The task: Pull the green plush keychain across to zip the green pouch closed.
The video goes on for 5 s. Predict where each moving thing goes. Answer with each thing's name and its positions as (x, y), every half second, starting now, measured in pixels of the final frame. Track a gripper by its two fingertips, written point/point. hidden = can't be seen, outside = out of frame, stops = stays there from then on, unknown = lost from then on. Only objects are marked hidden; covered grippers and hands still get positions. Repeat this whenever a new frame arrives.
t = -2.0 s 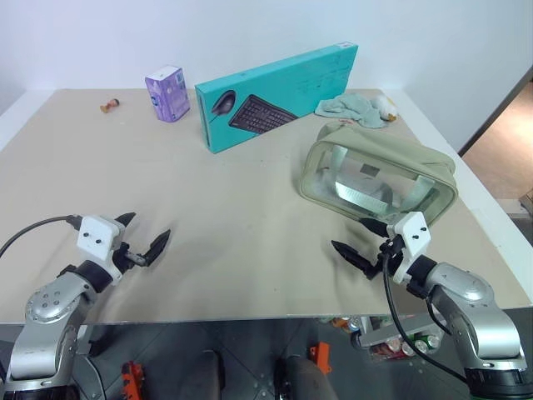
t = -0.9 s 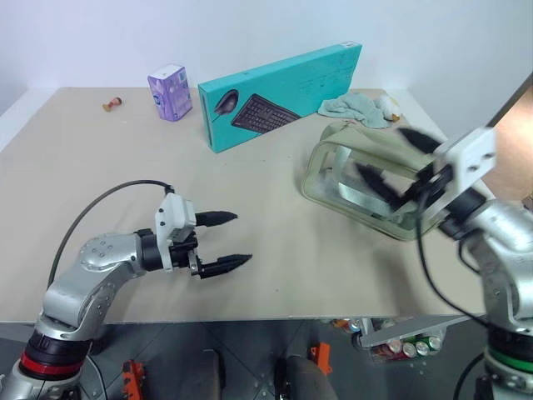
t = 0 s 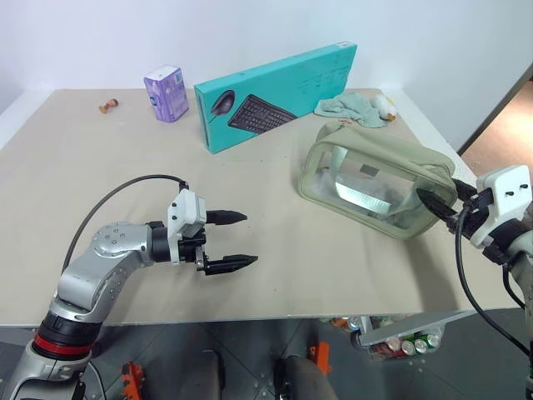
green zip pouch with clear window: (377, 177) (364, 171) (311, 180) (257, 188) (257, 191) (257, 191) (263, 192) (265, 193) (269, 198) stops
green plush ring keychain: hidden hidden hidden hidden hidden hidden hidden hidden (239, 175) (234, 175) (228, 179)
left gripper: (247, 217)/(258, 258) (241, 212)/(253, 250) (210, 207)/(229, 240) (180, 202)/(205, 230) (165, 167)/(195, 188) (148, 138)/(179, 156) (169, 152)/(194, 174) (182, 148)/(202, 173) (205, 162)/(214, 192) (208, 170)/(214, 190) (209, 180)/(212, 189)
right gripper: (446, 177)/(416, 189) (413, 172)/(407, 177) (365, 170)/(359, 176) (317, 168)/(311, 175) (316, 177)/(309, 183) (316, 177)/(309, 183) (321, 179)/(314, 186) stops

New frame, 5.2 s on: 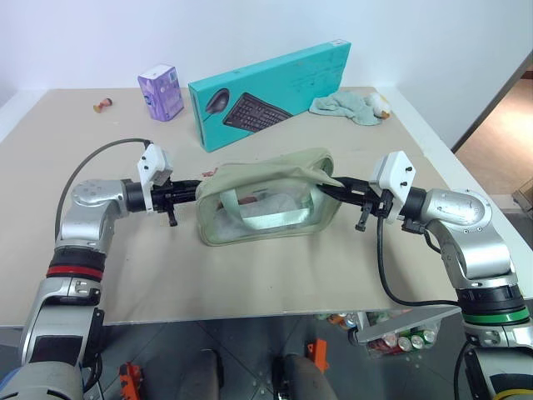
green zip pouch with clear window: (266, 198) (266, 195) (266, 193) (271, 191) (274, 189) (272, 190) (269, 188) (269, 188) (272, 189) stops
green plush ring keychain: (225, 180) (218, 152) (211, 118) (250, 128) (282, 151) (274, 191) (261, 183) (260, 183) (261, 182) (264, 181) (266, 182)
left gripper: (210, 184)/(211, 189) (205, 159)/(207, 164) (202, 127)/(205, 132) (237, 131)/(239, 137) (264, 134)/(268, 149) (239, 119)/(253, 165) (177, 111)/(200, 149) (190, 161)/(214, 188) (203, 184)/(219, 198) (214, 188)/(219, 191) (216, 188)/(221, 190)
right gripper: (322, 178)/(316, 185) (324, 176)/(317, 182) (326, 173)/(319, 179) (326, 173)/(320, 179) (327, 172)/(321, 178) (326, 172)/(320, 178) (326, 172)/(319, 178) (324, 172)/(318, 178) (329, 170)/(318, 186) (338, 164)/(320, 194) (333, 154)/(312, 190)

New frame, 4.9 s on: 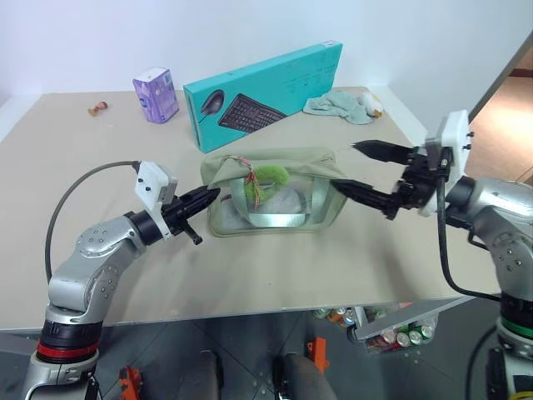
green zip pouch with clear window: (274, 191) (277, 190) (277, 190) (279, 189) (284, 187) (290, 185) (287, 182) stops
green plush ring keychain: (266, 182) (267, 181) (265, 182) (267, 171) (284, 141) (300, 110) (334, 129) (373, 162) (378, 198) (351, 212) (348, 211)
left gripper: (216, 188)/(221, 190) (217, 187)/(223, 190) (217, 186)/(223, 189) (219, 184)/(224, 187) (223, 181)/(228, 183) (227, 177)/(231, 180) (224, 174)/(229, 176) (223, 174)/(228, 176) (221, 175)/(227, 178) (217, 179)/(227, 182) (176, 195)/(207, 215)
right gripper: (351, 145)/(330, 182) (290, 171)/(272, 202) (276, 169)/(264, 188) (273, 159)/(267, 166) (290, 127)/(284, 135) (307, 94)/(301, 103) (341, 113)/(336, 121) (380, 150)/(376, 155) (383, 190)/(378, 195) (350, 208)/(341, 217) (401, 204)/(371, 227)

